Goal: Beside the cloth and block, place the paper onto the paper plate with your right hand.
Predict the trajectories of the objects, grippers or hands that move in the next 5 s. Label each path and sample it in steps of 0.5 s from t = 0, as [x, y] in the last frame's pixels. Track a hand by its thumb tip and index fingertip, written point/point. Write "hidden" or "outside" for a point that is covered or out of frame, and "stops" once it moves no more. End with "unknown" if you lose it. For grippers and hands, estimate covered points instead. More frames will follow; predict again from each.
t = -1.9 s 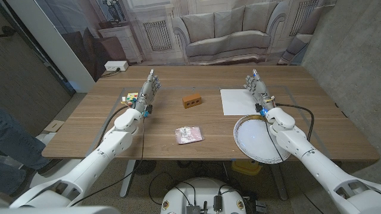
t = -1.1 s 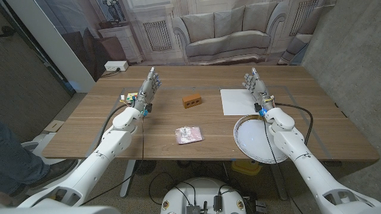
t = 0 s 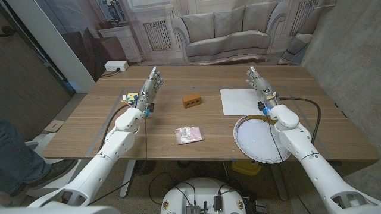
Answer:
right robot hand: [251, 67]/[248, 71] [248, 68]/[249, 73] [245, 70]/[248, 72] [242, 72]/[248, 71] [239, 72]/[247, 69] [238, 73]/[246, 69] [235, 75]/[245, 70] [236, 77]/[246, 71] [236, 80]/[248, 73] [236, 82]/[248, 74] [237, 84]/[248, 75]

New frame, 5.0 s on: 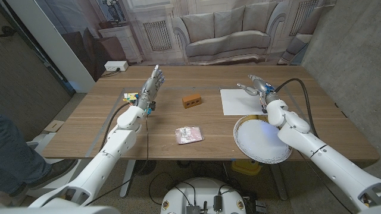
right robot hand: [237, 84]/[248, 75] [237, 86]/[249, 78] [236, 88]/[248, 80] [235, 91]/[248, 82] [235, 93]/[248, 84] [236, 95]/[248, 86] [236, 96]/[248, 87] [236, 97]/[248, 88] [236, 98]/[248, 88] stops

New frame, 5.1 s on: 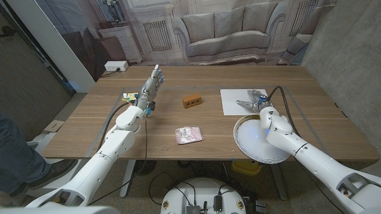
white paper sheet: [246, 102] [246, 102] [245, 102] [244, 101] [243, 100] [242, 100] [240, 99] [238, 96] [236, 94] [236, 92] [236, 90]
right robot hand: [236, 101]/[248, 92] [236, 102]/[248, 92] [237, 102]/[247, 92] [238, 102]/[245, 91] [239, 102]/[243, 92] [238, 102]/[242, 91] [236, 99]/[240, 88] [234, 96]/[238, 85] [233, 93]/[237, 82] [233, 92]/[237, 80] [233, 90]/[237, 78]

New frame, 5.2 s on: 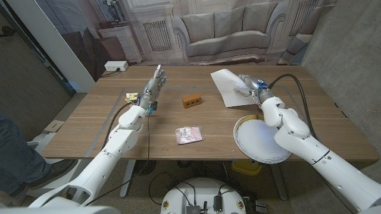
white paper sheet: [236, 89] [238, 89] [241, 89] [245, 90] [249, 92] [254, 95] [259, 99] [263, 104] [265, 109] [266, 115] [268, 120]
left robot hand: [160, 65]/[163, 71] [161, 65]/[164, 70] [161, 64]/[165, 70] [162, 64]/[166, 69] [164, 64]/[167, 69] [165, 64]/[169, 69] [168, 64]/[171, 70] [171, 64]/[174, 70] [174, 64]/[177, 69] [176, 63]/[179, 69] [178, 63]/[181, 69]
right robot hand: [233, 89]/[238, 77] [235, 89]/[239, 77] [239, 90]/[243, 77] [243, 91]/[247, 77] [248, 93]/[252, 79] [254, 96]/[258, 82] [258, 101]/[263, 85] [261, 106]/[266, 90] [264, 110]/[268, 95] [266, 115]/[271, 99] [269, 119]/[275, 105]

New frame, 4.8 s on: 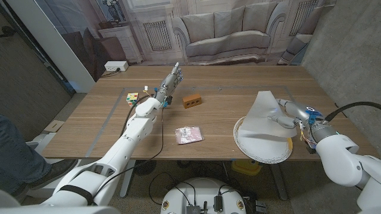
white paper sheet: [267, 118] [268, 124] [267, 128] [266, 131] [266, 136] [268, 148] [269, 155] stops
right robot hand: [267, 117]/[273, 102] [269, 123]/[274, 108] [266, 128]/[271, 113] [263, 129]/[267, 115] [261, 130]/[265, 116] [259, 130]/[265, 116] [258, 130]/[264, 116] [258, 129]/[264, 115] [258, 127]/[264, 112] [259, 122]/[266, 106] [260, 117]/[268, 100]

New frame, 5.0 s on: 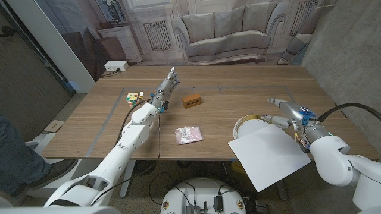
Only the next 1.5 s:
right robot hand: [260, 117]/[268, 100] [260, 113]/[268, 95] [261, 108]/[269, 90] [261, 104]/[269, 85]

